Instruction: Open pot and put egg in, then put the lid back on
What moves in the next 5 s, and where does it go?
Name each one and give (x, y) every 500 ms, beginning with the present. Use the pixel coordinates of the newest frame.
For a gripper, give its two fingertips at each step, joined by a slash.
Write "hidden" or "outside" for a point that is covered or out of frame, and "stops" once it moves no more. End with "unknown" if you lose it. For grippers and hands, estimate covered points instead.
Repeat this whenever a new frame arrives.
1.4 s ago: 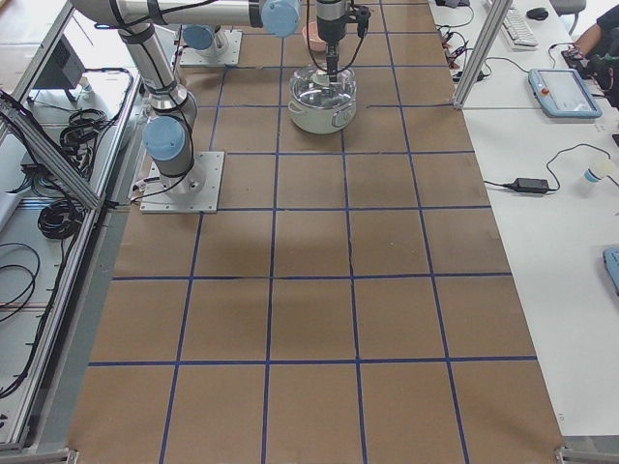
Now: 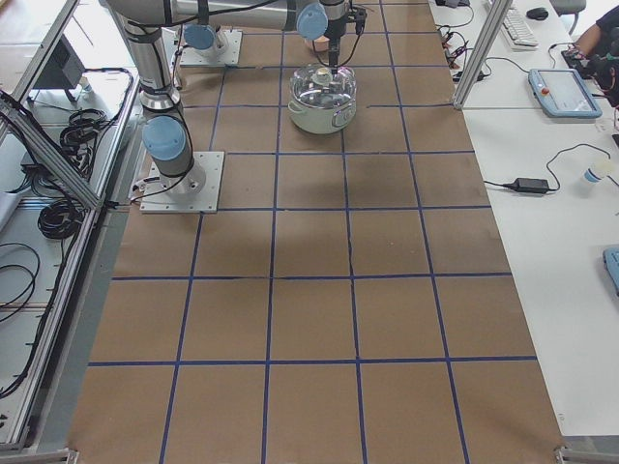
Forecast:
glass pot lid: (323, 85) (323, 85) (323, 85) (323, 85) (322, 86) (328, 81) (336, 78) (345, 85) (347, 91) stops
robot's left gripper: outside outside/(308, 6) outside/(308, 9) (321, 5)/(311, 14) (320, 11)/(311, 20) (319, 17)/(310, 27) (318, 21)/(310, 31) (323, 23)/(314, 33) (324, 25)/(313, 34) (322, 29)/(311, 37) (322, 30)/(311, 39)
robot's right gripper: (336, 55)/(334, 73) (329, 63)/(327, 80) (326, 65)/(323, 81) (325, 68)/(323, 82) (323, 73)/(322, 82) (330, 66)/(328, 75) (342, 62)/(340, 71) (352, 69)/(350, 80) stops

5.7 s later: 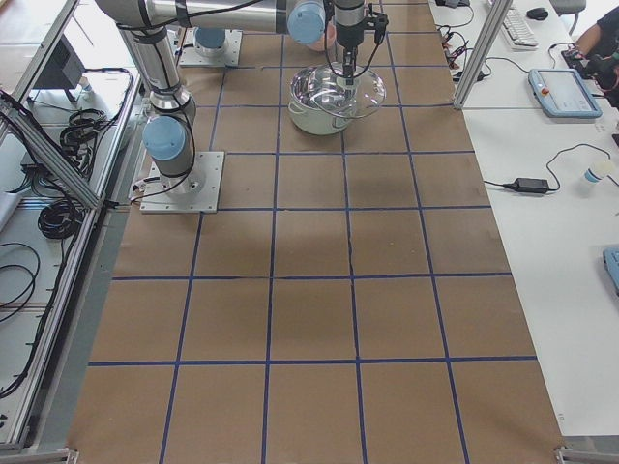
glass pot lid: (347, 91) (346, 92) (345, 94) (346, 96) (346, 98) (346, 99) (345, 100) stops
robot's left gripper: (323, 31)/(312, 39) (325, 33)/(314, 41) (326, 34)/(316, 42) (326, 36)/(317, 42) (325, 37)/(316, 44) (324, 38)/(316, 44) (322, 40)/(317, 44) (323, 39)/(318, 43) (325, 36)/(319, 40) (328, 23)/(323, 28) (337, 22)/(333, 27)

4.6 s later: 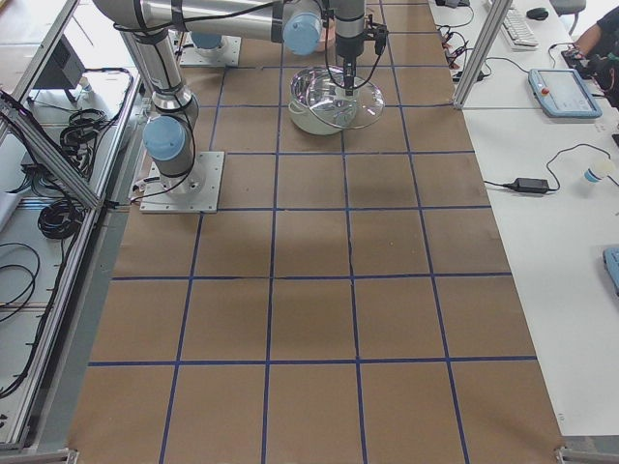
glass pot lid: (345, 101) (347, 105) (348, 110) (349, 114) (350, 117) (350, 120) (350, 119) (349, 118) (347, 113) (344, 98) (342, 75)
robot's left gripper: (330, 21)/(325, 26) (338, 24)/(334, 30) (339, 45)/(336, 51) (340, 71)/(338, 76) (343, 89)/(342, 94) (339, 96)/(339, 101) (338, 98)/(338, 104) (341, 89)/(340, 98) (343, 62)/(344, 71) (333, 29)/(333, 39) (324, 1)/(324, 13)
robot's right gripper: (351, 84)/(350, 94) (352, 86)/(351, 97) (354, 93)/(353, 105) (356, 101)/(355, 113) (356, 102)/(355, 114) (356, 102)/(355, 114) (356, 102)/(355, 114) (355, 102)/(355, 114) (353, 97)/(352, 109) (348, 80)/(347, 91) (346, 58)/(345, 68)

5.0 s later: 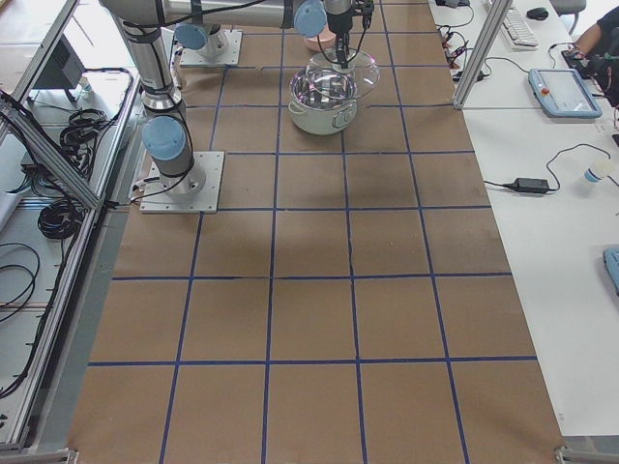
glass pot lid: (342, 73) (335, 76) (328, 78) (325, 80) (322, 82) (321, 83) stops
robot's left gripper: (324, 0)/(324, 12) outside outside outside outside stops
robot's right gripper: (346, 58)/(345, 68) (336, 62)/(335, 72) (332, 65)/(330, 75) (326, 69)/(324, 78) (325, 69)/(323, 78) (325, 69)/(322, 78) (325, 68)/(322, 79) (328, 66)/(325, 79) (341, 61)/(338, 76) (349, 69)/(345, 88) (345, 73)/(340, 93)

